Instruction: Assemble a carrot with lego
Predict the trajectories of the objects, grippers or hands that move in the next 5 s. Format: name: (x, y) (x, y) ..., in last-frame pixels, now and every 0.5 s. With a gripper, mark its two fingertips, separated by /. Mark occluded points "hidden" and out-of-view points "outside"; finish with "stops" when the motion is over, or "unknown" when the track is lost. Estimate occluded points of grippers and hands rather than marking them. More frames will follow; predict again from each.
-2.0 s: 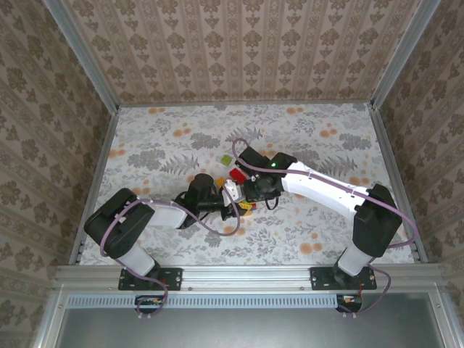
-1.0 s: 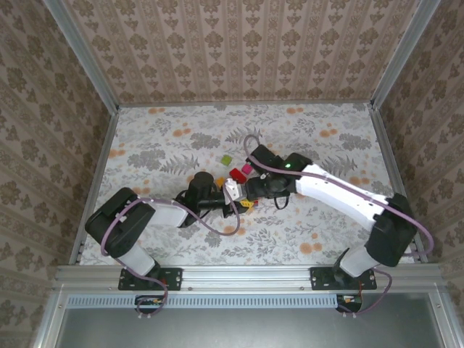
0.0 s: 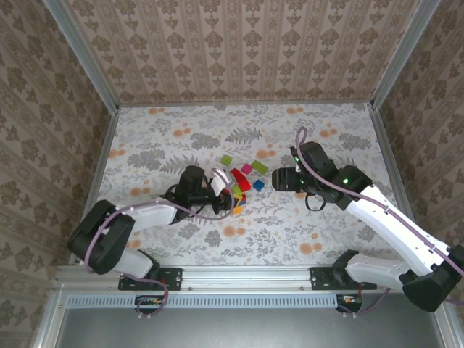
multicolored lego assembly: (235, 199) (207, 172) (183, 148) (178, 145) (181, 147) (182, 151) (183, 154) stops
robot's left gripper: (237, 192)/(240, 198) (201, 149)/(207, 152) (176, 145)/(183, 144) (176, 143)/(183, 142) (179, 145)/(185, 143) (181, 150)/(187, 147) (181, 153)/(187, 151) (180, 153)/(189, 150) (177, 153)/(188, 149) (173, 155)/(191, 148) (155, 130)/(176, 126)
robot's right gripper: (277, 178)/(298, 177) (274, 183)/(295, 181) (271, 186)/(290, 183) (269, 188)/(287, 185) (268, 188)/(286, 185) (268, 188)/(286, 185) (268, 190)/(286, 187) (268, 190)/(286, 187) (269, 190)/(286, 187) (268, 191)/(286, 188) (250, 198)/(267, 192)

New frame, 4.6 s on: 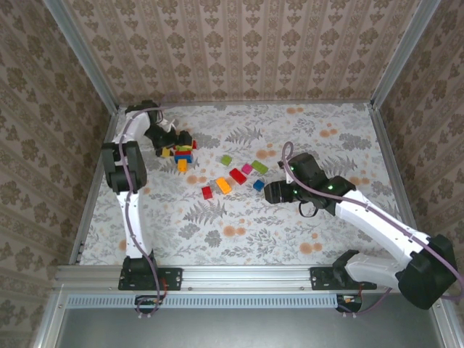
small red square brick: (207, 192) (207, 192) (207, 192) (207, 192) (207, 192) (207, 192) hidden hidden (236, 228) stops
robot's left gripper: (173, 155)/(190, 148) (148, 128)/(171, 124) (138, 170)/(161, 159) (136, 175)/(159, 164) stops
robot's right gripper: (267, 192)/(285, 189) (244, 197)/(261, 190) (209, 187)/(225, 179) (200, 192)/(216, 184) (201, 194)/(215, 187) (205, 196)/(213, 191) (223, 213)/(230, 208) (231, 228)/(238, 223) (229, 233)/(242, 224) (212, 199)/(226, 188) (214, 189)/(228, 181)

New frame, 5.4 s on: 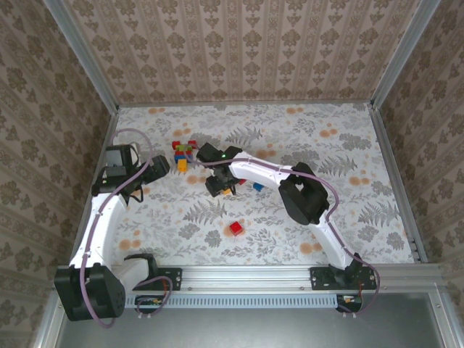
robot's right gripper: (216, 191)/(229, 183) (219, 190)/(230, 184) (222, 190)/(229, 186) (236, 207)/(243, 202) (238, 221)/(245, 216) (237, 226)/(243, 222) (235, 229)/(241, 224) (232, 229)/(239, 224) (233, 230)/(239, 226) (233, 232)/(239, 227) (235, 234)/(241, 229)

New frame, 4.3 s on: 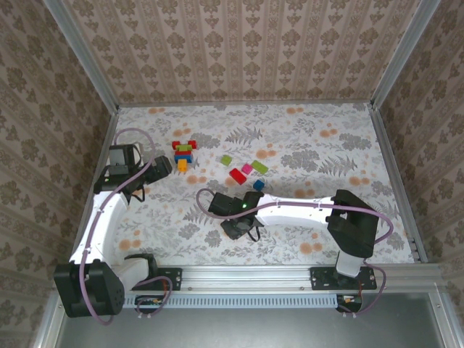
robot's right gripper: (233, 231)/(239, 226) (233, 232)/(239, 228) (234, 235)/(241, 230) (233, 234)/(240, 230) (229, 222)/(234, 216) (228, 220)/(233, 213) (225, 221)/(237, 206) (224, 173)/(238, 162) (231, 173)/(243, 164) (233, 177)/(244, 169) (234, 177)/(243, 171)

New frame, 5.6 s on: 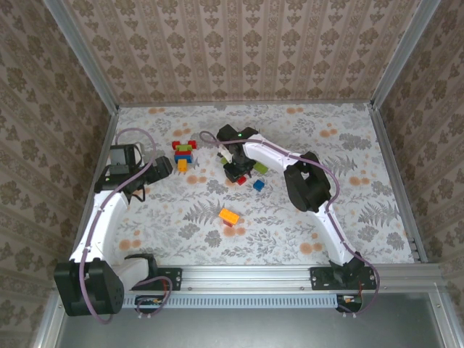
long red brick: (239, 177) (240, 182) (235, 201) (235, 212) (235, 214) (234, 214) (233, 213) (232, 213) stops
robot's right gripper: (234, 179)/(241, 174) (236, 184)/(242, 179) (231, 208)/(236, 202) (232, 216)/(236, 210) (232, 217)/(236, 211) (229, 214)/(233, 209) (229, 215)/(232, 210) (228, 217)/(232, 211) (228, 218)/(231, 212) (228, 220)/(231, 214) (227, 222)/(230, 215)

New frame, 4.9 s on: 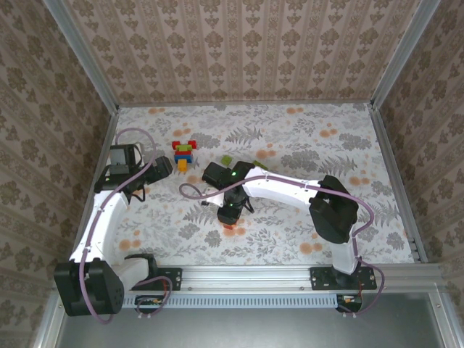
robot's right gripper: (227, 222)/(230, 215) (228, 222)/(230, 216) (228, 224)/(231, 217) (230, 211)/(235, 207) (229, 214)/(238, 207) (230, 198)/(245, 187) (253, 184)/(266, 176) (254, 190)/(266, 182) (254, 190)/(263, 183) (255, 188)/(261, 184) (238, 204)/(243, 199)

